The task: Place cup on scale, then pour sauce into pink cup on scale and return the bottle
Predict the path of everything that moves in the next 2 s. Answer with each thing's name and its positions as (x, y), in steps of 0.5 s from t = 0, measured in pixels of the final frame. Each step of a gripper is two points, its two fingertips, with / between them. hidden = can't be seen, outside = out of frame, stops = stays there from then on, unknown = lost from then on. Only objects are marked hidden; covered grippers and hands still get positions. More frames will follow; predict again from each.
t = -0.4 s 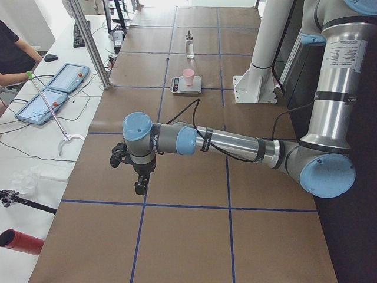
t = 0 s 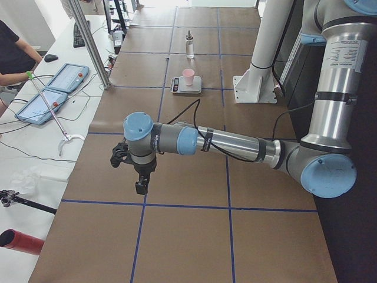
robot's left gripper: (145, 192)/(152, 172) (146, 191)/(153, 171) (153, 191)/(155, 170) (155, 199)/(157, 178) (151, 201)/(155, 180)

